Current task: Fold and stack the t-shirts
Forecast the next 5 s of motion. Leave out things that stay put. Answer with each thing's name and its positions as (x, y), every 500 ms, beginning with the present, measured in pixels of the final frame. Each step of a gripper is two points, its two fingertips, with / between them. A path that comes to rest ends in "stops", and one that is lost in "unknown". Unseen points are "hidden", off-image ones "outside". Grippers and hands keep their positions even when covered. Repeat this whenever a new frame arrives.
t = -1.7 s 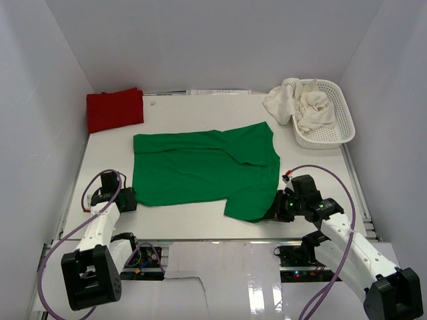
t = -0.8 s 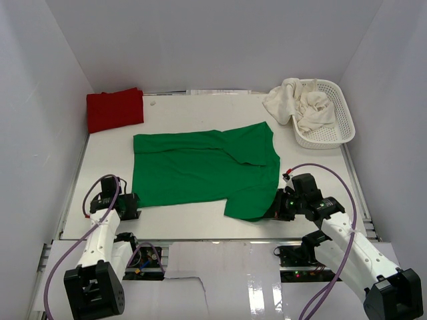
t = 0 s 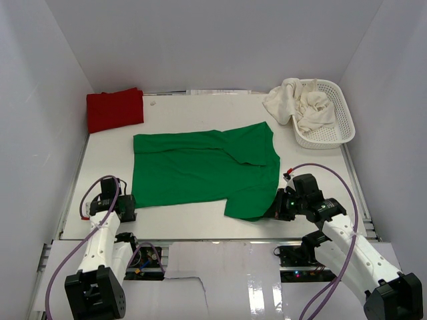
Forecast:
green t-shirt: (211, 169) (211, 169) (211, 169) (211, 169) (210, 168) (210, 168) (209, 166) (206, 162) (207, 158) stops
robot's left gripper: (134, 214)/(133, 203) (134, 212)/(133, 201) (135, 207)/(134, 202) (138, 202)/(138, 202) (142, 202)/(142, 202) (140, 195)/(140, 195) (138, 189)/(138, 189) (138, 188)/(138, 188) (134, 174)/(134, 174) (133, 173)/(133, 173) (132, 168)/(132, 168)
robot's right gripper: (264, 215)/(264, 215) (264, 216)/(264, 216) (264, 216)/(264, 216) (265, 213)/(265, 213) (264, 203)/(264, 203) (265, 193)/(265, 193) (265, 178)/(265, 178) (266, 161)/(266, 161) (264, 153)/(264, 153) (266, 144)/(266, 144) (267, 141)/(267, 141)

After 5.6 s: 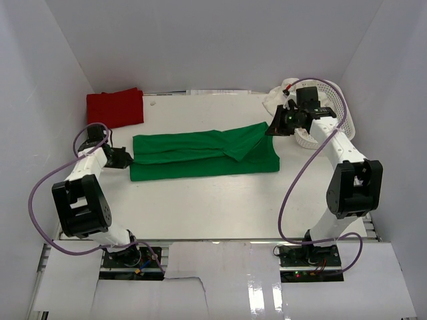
robot's left gripper: (131, 161)/(131, 161) (133, 159)/(133, 159) (134, 154)/(134, 154) (135, 155)/(135, 155) (135, 161)/(136, 151) (126, 145)/(127, 131) (170, 137)/(184, 129) (191, 155)/(206, 154) (204, 151)/(219, 150) (199, 158)/(214, 155) (195, 160)/(209, 155)
robot's right gripper: (267, 133)/(267, 133) (265, 133)/(265, 133) (264, 133)/(264, 133) (263, 124)/(263, 124) (260, 129)/(260, 129) (256, 120)/(262, 122) (246, 131)/(256, 131) (242, 153)/(251, 147) (237, 149)/(244, 142) (234, 153)/(240, 147) (234, 147)/(235, 146)

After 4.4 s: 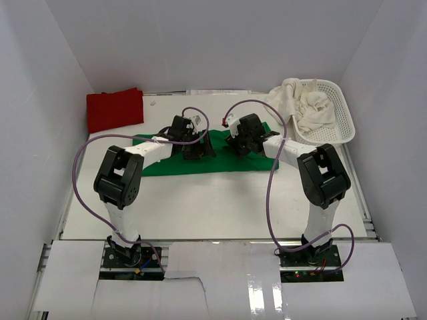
robot's left gripper: (200, 158)/(215, 155) (195, 160)/(209, 155) (195, 159)/(209, 155) (196, 160)/(209, 155) (196, 160)/(209, 156) (192, 165)/(206, 160) (181, 144)/(196, 139) (163, 146)/(178, 140) (162, 146)/(178, 140) (160, 147)/(176, 141) (155, 142)/(171, 138)
robot's right gripper: (234, 153)/(240, 147) (234, 148)/(236, 146) (230, 139)/(230, 138) (226, 132)/(228, 130) (223, 126)/(232, 118) (241, 119)/(252, 115) (238, 137)/(245, 135) (232, 140)/(238, 138) (229, 134)/(235, 132) (232, 134)/(238, 133) (239, 130)/(247, 128)

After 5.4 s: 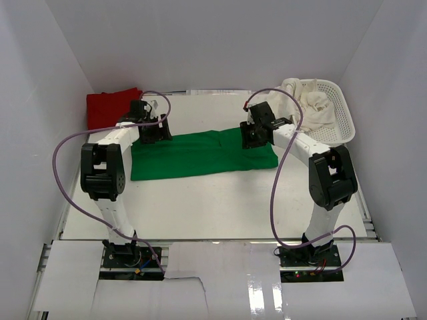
green t-shirt: (205, 152) (205, 152) (205, 152) (204, 151) (201, 150) (199, 152) (201, 155) (204, 159) (207, 163) (211, 166) (213, 166)
robot's left gripper: (155, 141)/(171, 138) (155, 142)/(171, 139) (155, 143)/(171, 140) (155, 143)/(170, 139) (152, 149)/(168, 144) (153, 159)/(170, 154) (170, 170)/(187, 165) (176, 187)/(193, 182) (183, 204)/(201, 199) (196, 213)/(215, 208) (204, 216)/(222, 211)
robot's right gripper: (244, 147)/(251, 146) (246, 159)/(254, 158) (246, 163)/(254, 162) (245, 160)/(252, 159) (244, 153)/(252, 152) (243, 143)/(250, 143) (243, 133)/(250, 133) (238, 125)/(245, 125) (231, 121)/(237, 122) (224, 118)/(231, 119) (222, 117)/(228, 119)

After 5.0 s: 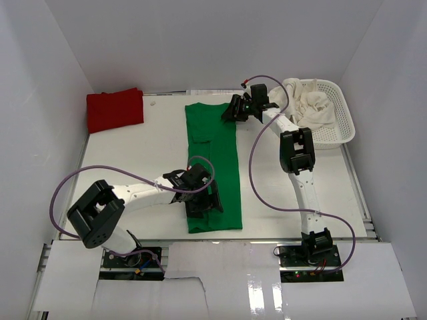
robot's left gripper: (204, 216)/(222, 211) (195, 222)/(215, 216) (190, 215)/(209, 208) (182, 225)/(202, 218) (182, 223)/(199, 215) (186, 225)/(201, 217) (187, 228)/(202, 220) (186, 231)/(201, 222) (186, 232)/(201, 223) (186, 232)/(201, 223) (189, 233)/(200, 227)
robot's right gripper: (222, 117)/(228, 119) (221, 116)/(227, 118) (222, 116)/(229, 117) (237, 114)/(244, 114) (246, 186)/(254, 187) (248, 218)/(254, 219) (240, 224)/(246, 225) (236, 228)/(239, 228) (235, 225)/(239, 226) (238, 223)/(240, 224) (240, 224)/(240, 224)

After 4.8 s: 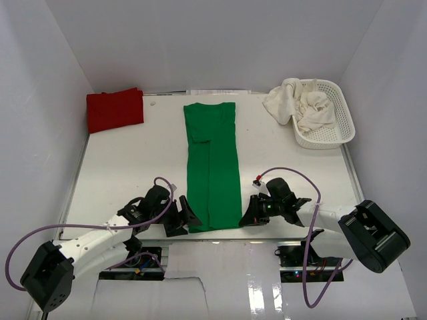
green t-shirt: (213, 166) (213, 166) (213, 166) (213, 166) (213, 168) (213, 166) (213, 163) (212, 154) (212, 152) (212, 148) (212, 147)
robot's left gripper: (187, 232)/(200, 224) (190, 233)/(198, 228) (188, 232)/(196, 227) (190, 229)/(190, 229) (188, 231)/(188, 231) (190, 224)/(190, 224) (192, 212)/(192, 212) (192, 190)/(192, 190) (192, 178)/(192, 178) (192, 162)/(192, 162) (191, 156)/(191, 156)
robot's right gripper: (240, 223)/(240, 223) (240, 224)/(240, 224) (240, 224)/(240, 224) (240, 225)/(240, 225) (241, 225)/(241, 225) (240, 221)/(240, 221) (237, 210)/(237, 210) (235, 191)/(235, 191) (236, 178)/(236, 178) (234, 168)/(234, 168) (233, 157)/(233, 157)

